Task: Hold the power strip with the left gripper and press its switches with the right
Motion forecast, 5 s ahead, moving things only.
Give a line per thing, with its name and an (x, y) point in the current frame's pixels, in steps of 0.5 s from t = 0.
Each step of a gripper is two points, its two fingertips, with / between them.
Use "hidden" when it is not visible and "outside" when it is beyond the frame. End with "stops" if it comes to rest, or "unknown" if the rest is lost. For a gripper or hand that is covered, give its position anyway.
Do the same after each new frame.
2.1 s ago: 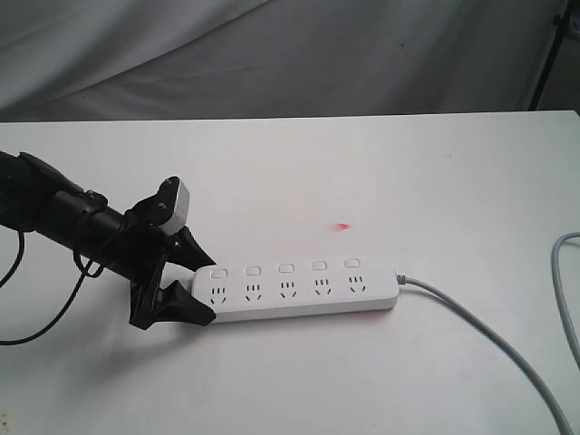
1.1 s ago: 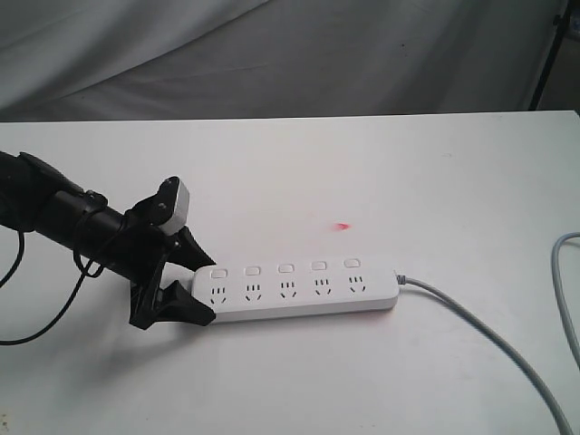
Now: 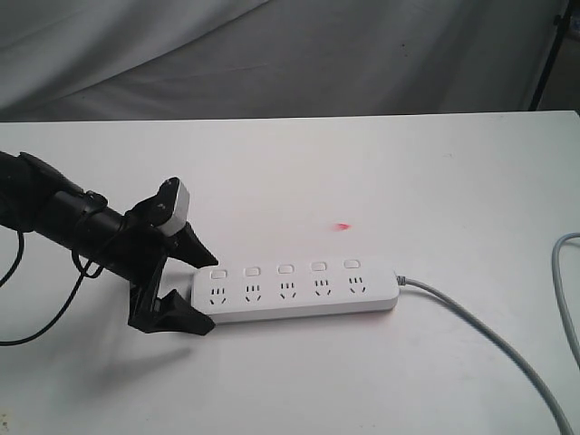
left gripper: (215, 325)/(218, 263) (213, 253)/(213, 220) (166, 174)/(165, 150) (118, 96)/(116, 79) (71, 17)/(68, 9) outside outside outside outside outside outside

